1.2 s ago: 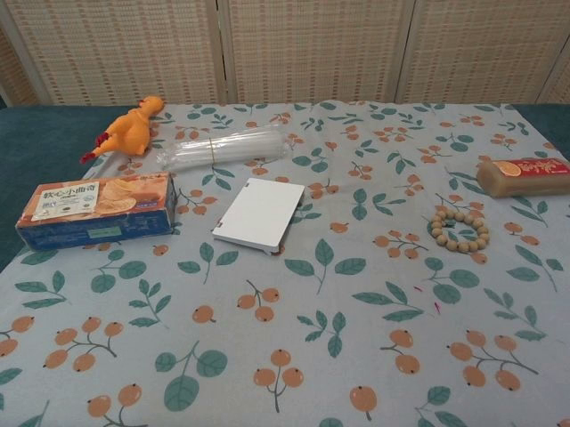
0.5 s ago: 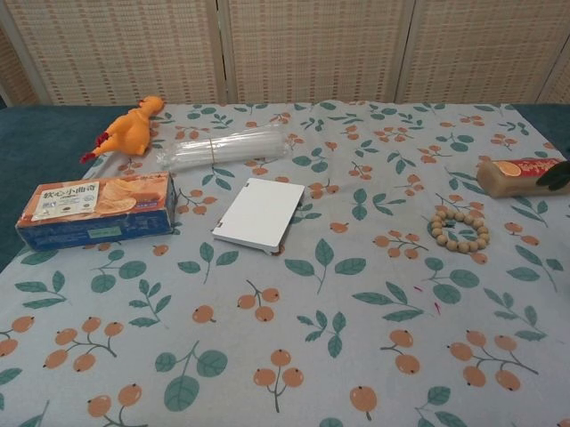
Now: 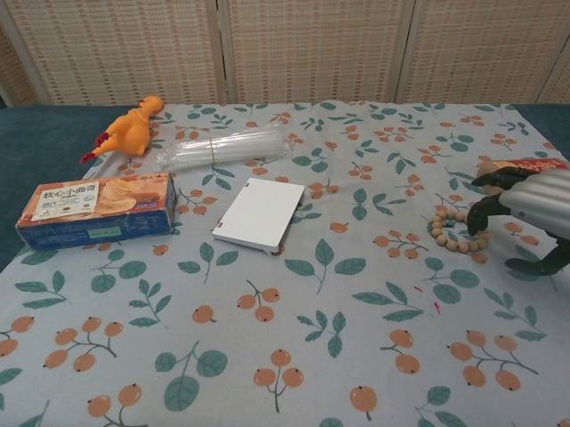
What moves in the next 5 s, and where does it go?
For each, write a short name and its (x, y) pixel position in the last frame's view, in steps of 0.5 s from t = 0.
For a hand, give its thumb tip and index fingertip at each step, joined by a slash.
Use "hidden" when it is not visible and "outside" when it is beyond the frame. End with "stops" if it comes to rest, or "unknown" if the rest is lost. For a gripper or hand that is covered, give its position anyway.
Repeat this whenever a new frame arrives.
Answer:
wooden bead bracelet: (460, 231) (460, 232) (470, 237) (455, 218) (430, 191) (419, 180) (412, 182) (398, 195) (388, 195) (383, 200) (386, 203)
five-fingered robot hand: (507, 263)/(473, 233) (481, 262)/(463, 240) (467, 252)/(472, 242) (440, 226)/(451, 214) (419, 178)/(437, 183) (434, 135)/(416, 169) (456, 112)/(379, 167) (420, 143)/(390, 186) (402, 161)/(384, 190) (400, 183)/(368, 196) (403, 202)/(349, 199)

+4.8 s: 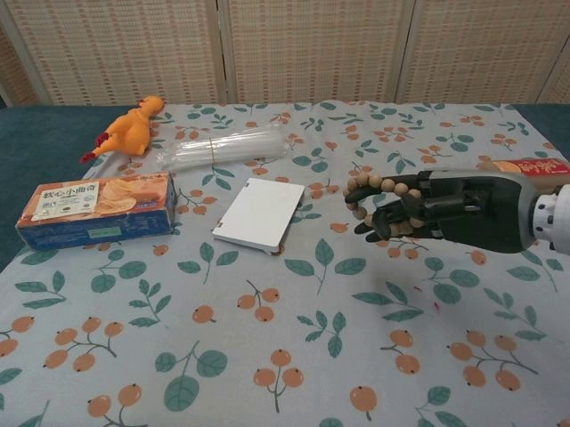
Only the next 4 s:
wooden bead bracelet: (384, 205) (391, 201) (377, 205) (366, 218) (380, 224) (414, 236) (429, 251) (458, 275) (464, 280)
five-fingered robot hand: (401, 203)/(346, 199) (409, 199)/(353, 199) (397, 158)/(346, 200) (387, 178)/(341, 211) (391, 215)/(370, 236) (433, 234)/(433, 246) (472, 256)/(468, 261) (499, 276)/(450, 255) (516, 262)/(453, 201)

